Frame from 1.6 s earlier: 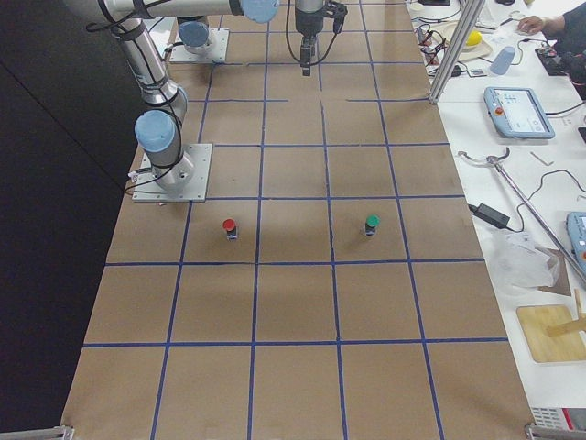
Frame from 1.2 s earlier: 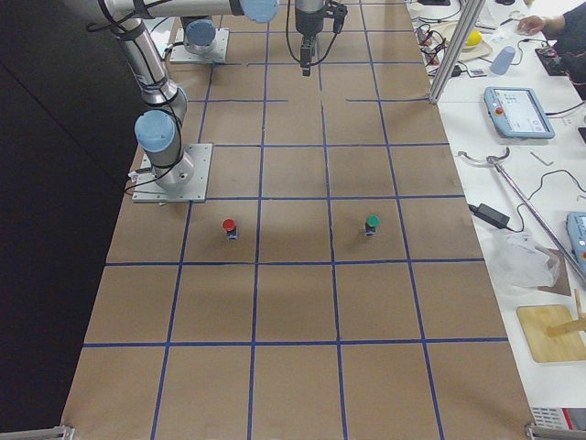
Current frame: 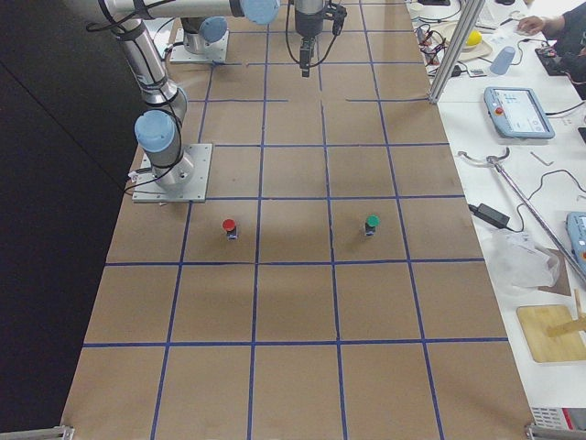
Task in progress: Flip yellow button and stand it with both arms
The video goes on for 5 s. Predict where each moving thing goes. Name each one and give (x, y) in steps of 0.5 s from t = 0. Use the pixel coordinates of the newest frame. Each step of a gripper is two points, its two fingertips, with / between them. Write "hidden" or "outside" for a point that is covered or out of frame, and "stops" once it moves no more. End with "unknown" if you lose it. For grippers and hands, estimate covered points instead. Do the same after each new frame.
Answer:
robot's left gripper: (306, 5)/(294, 13) (305, 10)/(294, 17) (305, 13)/(297, 17) (306, 10)/(300, 13) (304, 13)/(298, 15) (300, 19)/(297, 16) (298, 17)/(295, 10) (297, 11)/(295, 1) (301, 5)/outside stops
robot's right gripper: (310, 60)/(306, 77) (310, 60)/(306, 78) (310, 61)/(305, 79) (310, 61)/(305, 79) (310, 61)/(305, 79) (315, 57)/(303, 74) (325, 41)/(305, 58) (330, 27)/(307, 43) (327, 9)/(303, 24) (318, 5)/(294, 18) outside/(292, 12)

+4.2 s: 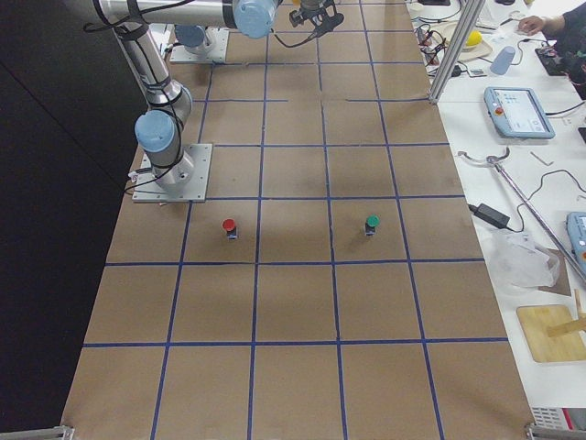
yellow push button: hidden hidden hidden hidden hidden hidden hidden hidden (304, 81) (290, 123) (284, 154)
robot's left gripper: (302, 5)/outside (303, 5)/outside (303, 5)/outside (302, 5)/outside (302, 5)/outside (302, 7)/outside (301, 13)/outside (294, 20)/outside (290, 25)/(286, 14) (297, 18)/(296, 17) outside/(301, 6)
robot's right gripper: (323, 4)/(299, 18) (317, 3)/(292, 16) outside/(291, 11) (310, 4)/(295, 11) (308, 6)/(297, 11) (308, 6)/(298, 11) (311, 8)/(300, 13) (319, 37)/(309, 43) (305, 90)/(297, 98) (296, 123)/(293, 132) (294, 143)/(294, 153)

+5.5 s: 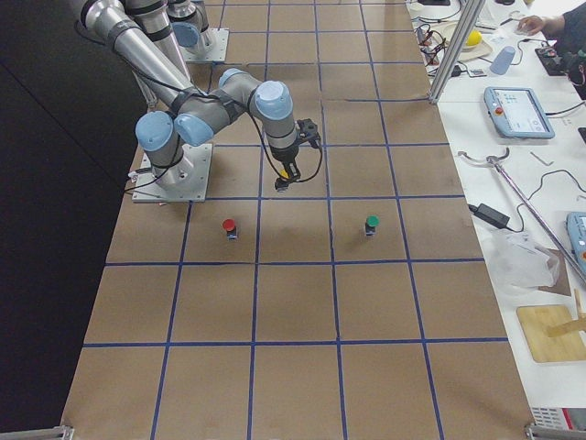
yellow push button: (282, 181) (289, 186) (293, 199) (295, 217) stops
robot's left gripper: outside/(309, 1) outside outside outside outside outside outside outside outside outside outside
robot's right gripper: (288, 169)/(292, 178) (293, 174)/(300, 181) (294, 191)/(302, 197) (293, 205)/(303, 210) (293, 210)/(303, 214) (293, 210)/(303, 215) (289, 208)/(311, 222) (291, 207)/(312, 223) (291, 203)/(309, 222) (293, 187)/(302, 212) (289, 174)/(288, 201)

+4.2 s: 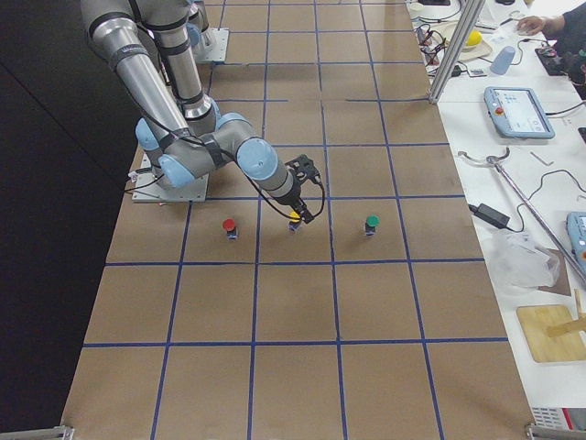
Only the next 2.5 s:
robot's right gripper: (293, 197)/(309, 218) (291, 184)/(296, 210) (289, 164)/(284, 189) (289, 116)/(281, 136) (291, 91)/(283, 108) (309, 68)/(307, 84)

